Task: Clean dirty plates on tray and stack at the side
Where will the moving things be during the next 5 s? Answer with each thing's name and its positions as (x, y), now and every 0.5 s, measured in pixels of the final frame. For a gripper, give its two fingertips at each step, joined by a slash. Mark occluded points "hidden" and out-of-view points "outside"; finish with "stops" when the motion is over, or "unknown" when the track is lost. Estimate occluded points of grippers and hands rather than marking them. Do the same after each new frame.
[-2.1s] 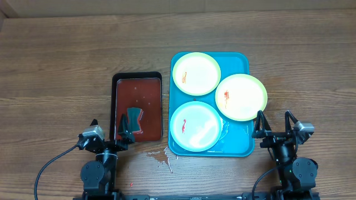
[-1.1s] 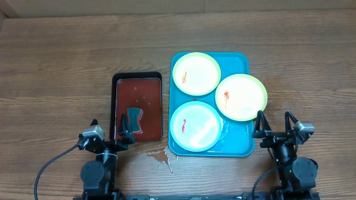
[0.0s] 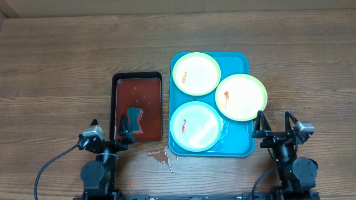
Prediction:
robot's left gripper: (96, 121)/(123, 115) (94, 121)/(120, 115) (99, 119)/(125, 115) (98, 113)/(126, 112) (104, 92)/(134, 93) (116, 87)/(143, 84) (114, 93)/(137, 89) (121, 105)/(140, 101) (129, 119)/(143, 116) (136, 121)/(136, 121) (127, 113)/(141, 111)
robot's right gripper: (261, 112)/(288, 112) (261, 112)/(288, 112) (261, 112)/(288, 112) (257, 114)/(285, 109) (260, 91)/(291, 91) (235, 86)/(259, 84) (215, 105)/(241, 106) (216, 112)/(233, 113) (216, 114)/(233, 114) (215, 119)/(232, 119) (219, 128)/(226, 128)

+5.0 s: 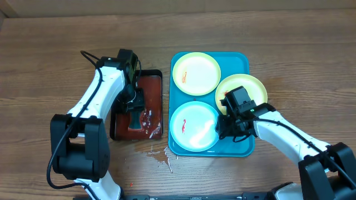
green and red sponge: (136, 118) (136, 118) (134, 115) (132, 108) (137, 102) (167, 107) (197, 114) (190, 122) (195, 117) (197, 130) (201, 128)
light blue plate: (196, 126) (201, 124) (202, 123) stops
robot's left gripper: (128, 113)/(140, 111) (126, 113)/(142, 111) (135, 119)/(136, 119) (132, 101)/(132, 101) (134, 96)/(134, 96) (180, 94)/(180, 94) (202, 116)/(202, 116) (185, 119)/(185, 119) (200, 113)/(200, 113) (200, 128)/(200, 128) (184, 116)/(184, 116)
robot's right gripper: (218, 128)/(226, 128) (228, 123)/(228, 123) stops

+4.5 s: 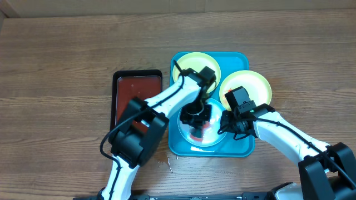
green and red sponge: (197, 130) (201, 128) (205, 126) (195, 123) (189, 117) (198, 120) (199, 124) (183, 116) (164, 102) (131, 103) (131, 108)
light blue plate: (203, 122) (203, 122) (204, 122) (204, 122) (204, 121) (204, 121) (204, 122) (203, 122) (202, 121) (201, 119) (196, 105)
robot's left gripper: (200, 128)/(200, 128) (184, 116)/(184, 116) (212, 118)/(212, 118) (193, 122)/(193, 122) (186, 111)/(186, 111) (209, 115)/(209, 115) (200, 127)/(201, 127) (181, 115)/(181, 115) (163, 90)/(163, 90) (129, 105)/(129, 105) (122, 99)/(138, 94)

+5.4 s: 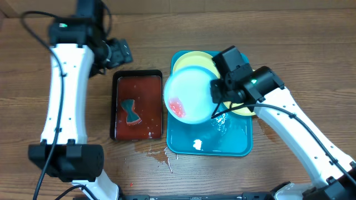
light blue plate: (192, 95) (160, 90) (137, 86) (139, 85) (140, 85) (142, 84) (210, 73) (295, 59) (291, 110) stops
yellow plate: (246, 92) (246, 92) (246, 92) (246, 92) (246, 92) (246, 92) (246, 92) (246, 92) (246, 92) (246, 92) (236, 97)
robot's left gripper: (99, 69)/(126, 58) (86, 62)/(113, 46) stops
robot's right gripper: (221, 88)/(221, 88) (174, 80)/(174, 80) (167, 81)/(167, 81) (167, 84)/(167, 84) (167, 83)/(167, 83) (168, 82)/(168, 81) (184, 78)/(184, 78) (320, 82)/(320, 82) (304, 130)/(306, 133) (269, 89)/(284, 95) (277, 93)/(277, 93)

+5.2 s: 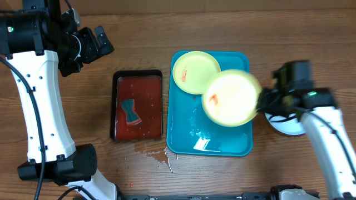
green and red sponge: (131, 112) (131, 112) (131, 112) (132, 113) (134, 114) (134, 116) (135, 114) (136, 105) (137, 97) (163, 98) (186, 106)
yellow plate: (232, 98) (219, 110) (207, 122) (204, 124) (204, 124) (204, 124) (204, 124) (203, 121) (202, 119) (201, 116) (201, 115)
robot's left gripper: (84, 64)/(112, 48) (87, 61)/(114, 45) (114, 91)/(138, 86) (126, 122)/(139, 117) (132, 119)/(134, 118) (125, 116)/(138, 113) (134, 112)/(134, 112) (132, 95)/(132, 95) (130, 83)/(131, 83) (161, 81)/(162, 81) (188, 112)/(188, 112)
robot's right gripper: (257, 104)/(257, 104) (231, 122)/(237, 123) (237, 105)/(247, 105) (241, 111)/(246, 111) (247, 111)/(249, 111) (264, 113)/(266, 114) (250, 112)/(253, 113) (233, 115)/(238, 116) (228, 116)/(228, 116) stops

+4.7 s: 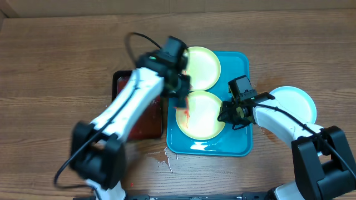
green and red sponge: (180, 102) (189, 108) (198, 115) (189, 118) (189, 116) (195, 110) (185, 104) (171, 99) (158, 98) (146, 103) (133, 109)
yellow plate: (201, 116) (201, 115) (201, 115) (201, 115) (201, 114) (201, 113) (201, 113) (201, 113) (197, 109) (188, 99) (178, 88)
robot's left gripper: (182, 93)/(183, 93) (183, 113)/(183, 113) (202, 109)/(202, 109) (192, 119)/(192, 119) (177, 104)/(177, 104) (199, 102)/(200, 102) (202, 118)/(202, 118) (178, 104)/(178, 104) (142, 88)/(142, 88) (123, 110)/(136, 106) (87, 79)/(114, 63)
robot's right gripper: (227, 116)/(227, 116) (227, 116)/(227, 116) (228, 116)/(228, 116) (228, 116)/(228, 116) (226, 117)/(226, 117) (227, 116)/(227, 116) (228, 117)/(228, 117) (228, 117)/(228, 117) (228, 117)/(228, 117) (228, 116)/(228, 116) (221, 93)/(221, 93)

